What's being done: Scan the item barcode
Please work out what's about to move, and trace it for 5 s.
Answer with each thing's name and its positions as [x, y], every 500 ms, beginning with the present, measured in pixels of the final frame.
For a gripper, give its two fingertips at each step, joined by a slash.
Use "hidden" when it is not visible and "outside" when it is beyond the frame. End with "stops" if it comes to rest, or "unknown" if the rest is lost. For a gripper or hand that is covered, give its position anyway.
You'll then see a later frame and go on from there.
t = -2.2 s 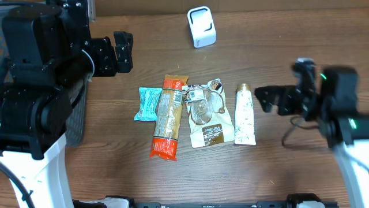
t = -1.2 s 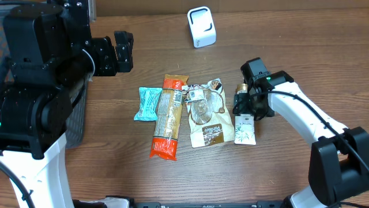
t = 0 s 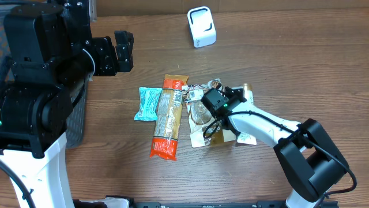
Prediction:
white tube with gold cap: [246, 115] [249, 114] [222, 115] [235, 109] [242, 110] [238, 108] [237, 103] [235, 96] [226, 83] [228, 65] [220, 23]
beige and brown snack pouch: [208, 114] [208, 114] [194, 115] [201, 117] [201, 117] [202, 117] stops
robot's right gripper: [236, 119]/[251, 117] [251, 119]/[252, 119] [223, 117]/[224, 117] [235, 112]/[237, 112] [235, 110]/[247, 112] [233, 117]/[243, 117] [235, 118]/[236, 118] [240, 95]/[240, 95] [228, 93]/[228, 93] [234, 76]/[234, 76] [226, 30]/[226, 30]

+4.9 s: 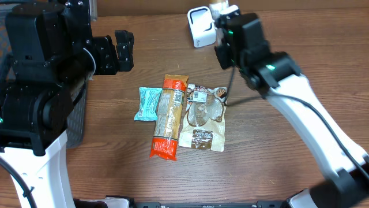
white tube with gold cap: [223, 24] [212, 18] [212, 25] [215, 24] [222, 21] [276, 34] [303, 63] [304, 89] [305, 96] stops
robot's right gripper: [227, 36]/[227, 36] [219, 26]/[219, 26] [219, 32]/[219, 32] [223, 31]/[223, 31] [230, 31]/[230, 31] [283, 28]/[283, 28] [307, 68]/[307, 68] [297, 86]/[304, 94] [270, 84]/[284, 92] [219, 105]/[236, 106] [212, 108]/[227, 110]

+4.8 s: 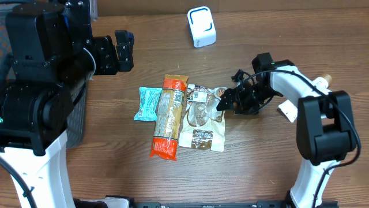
beige and brown snack pouch: [204, 118] [195, 123] [188, 125] [194, 117] [208, 95] [216, 90] [226, 42] [233, 11] [227, 12] [218, 20] [223, 26]
robot's right gripper: [218, 110]/[234, 113] [194, 106]/[208, 109] [186, 112]/[189, 113] [198, 103]/[198, 103] [215, 83]/[215, 83] [227, 76]/[227, 76] [240, 26]/[240, 26] outside [222, 14]/[222, 14] [216, 20]/[216, 20] [215, 24]/[215, 24]

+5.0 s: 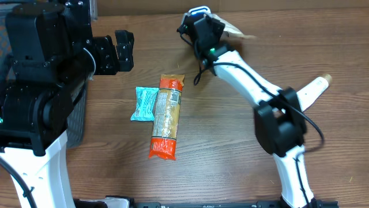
beige and brown snack pouch: [224, 26] [268, 28] [285, 64] [302, 93] [310, 96] stops
orange spaghetti packet: [167, 117] [167, 117] [167, 117] [167, 117] [167, 117] [167, 117] [167, 117] [167, 117] [166, 116] [200, 107] [201, 107]
robot's right gripper: [215, 23]/[215, 23] [283, 12]/[283, 12] [314, 62]/[314, 62] [322, 90]/[322, 91] [322, 92]/[333, 112] [326, 49]/[343, 70] [211, 79]/[232, 86] [168, 112]/[185, 115] [165, 125]/[173, 126] [196, 117]/[197, 117] [206, 111]/[214, 106]

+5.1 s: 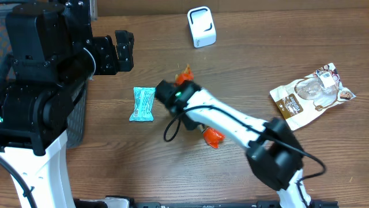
orange spaghetti packet: [199, 107] [199, 107] [199, 107] [200, 106] [204, 103] [202, 102] [192, 99] [219, 84] [202, 66] [187, 52] [196, 26]
robot's right gripper: [199, 118]/[211, 109] [202, 104]/[227, 92] [196, 130]/[216, 118] [207, 127]/[211, 125] [204, 118]/[217, 114] [199, 114]/[212, 113] [193, 110]/[196, 111] [219, 94]/[222, 94] [208, 84]/[211, 82] [198, 78]/[200, 75] [206, 42]/[209, 40]

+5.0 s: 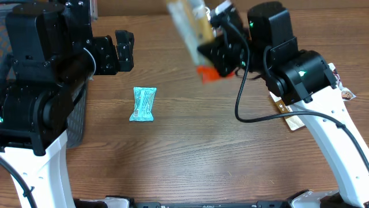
orange spaghetti packet: [196, 26] [211, 21] [226, 16] [227, 19] [229, 21] [231, 22] [234, 24] [238, 18] [224, 21] [239, 26] [288, 57]
robot's right gripper: [206, 42]/[209, 40] [225, 11]/[227, 10] [236, 22]/[237, 20] [233, 31]/[235, 30] [230, 38]/[231, 36] [242, 30]/[243, 29] [244, 36]/[245, 34] [245, 34]/[246, 32] [248, 16]/[250, 13] [221, 56]/[224, 54] [318, 67]/[320, 69]

